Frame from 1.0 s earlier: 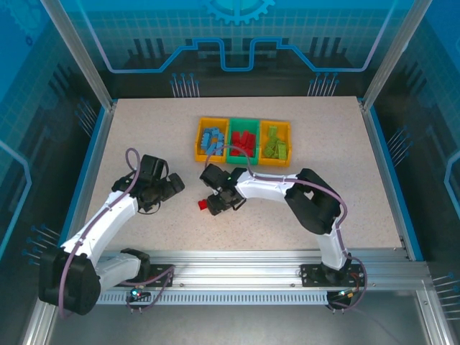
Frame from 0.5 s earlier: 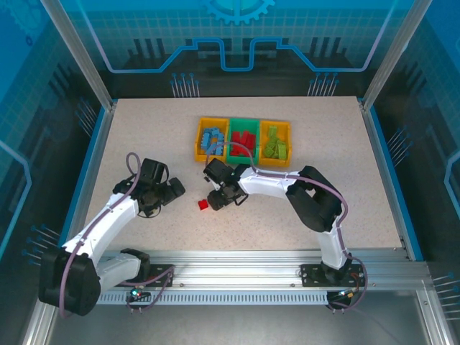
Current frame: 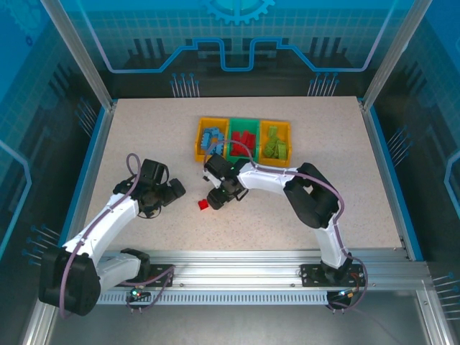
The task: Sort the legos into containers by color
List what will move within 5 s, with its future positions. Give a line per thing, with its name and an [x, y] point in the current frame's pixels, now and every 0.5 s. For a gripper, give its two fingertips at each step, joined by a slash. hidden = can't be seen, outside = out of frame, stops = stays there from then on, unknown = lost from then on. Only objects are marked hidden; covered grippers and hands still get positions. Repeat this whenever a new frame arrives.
small red lego brick: [203, 205] [203, 205] [203, 205] [203, 205] [203, 205] hidden hidden [204, 205] hidden hidden [241, 145]
robot's left gripper: [157, 206]/[179, 192] [157, 206]/[179, 191] [158, 206]/[179, 191] [160, 207]/[181, 193] [181, 215]/[205, 205] [188, 214]/[212, 205] [195, 211]/[210, 206] [204, 202]/[212, 200] [232, 150]/[240, 148] [227, 147]/[249, 141] [201, 152]/[225, 150]
robot's right gripper: [215, 203]/[227, 194] [217, 202]/[226, 194] [216, 201]/[224, 192] [219, 195]/[224, 190] [268, 144]/[275, 143] [266, 146]/[281, 145] [268, 146]/[289, 145] [279, 159]/[301, 158] [279, 185]/[301, 185] [287, 182]/[311, 180] [304, 173]/[330, 172]

